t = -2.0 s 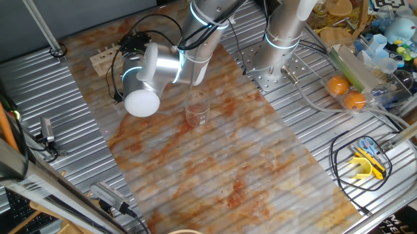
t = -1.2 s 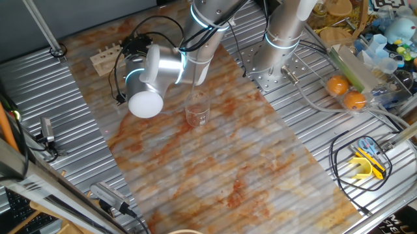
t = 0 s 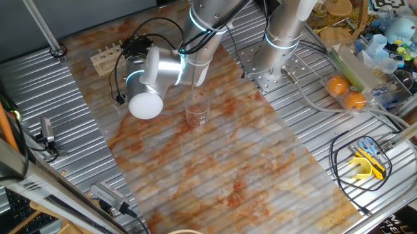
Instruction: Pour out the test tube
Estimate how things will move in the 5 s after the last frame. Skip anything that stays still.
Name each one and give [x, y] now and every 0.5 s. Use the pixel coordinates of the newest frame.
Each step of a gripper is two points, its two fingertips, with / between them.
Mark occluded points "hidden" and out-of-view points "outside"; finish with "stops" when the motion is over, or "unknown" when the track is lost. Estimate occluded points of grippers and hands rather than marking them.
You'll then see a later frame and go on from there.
gripper: [137, 36]/[134, 36] [137, 35]/[133, 36] [140, 35]/[130, 36] [137, 30]/[127, 32] [134, 27]/[124, 29] [131, 21]/[121, 23] [129, 14]/[118, 16] [131, 9]/[122, 9] [129, 8]/[129, 8] [130, 9]/[130, 9] [131, 14]/[131, 14]

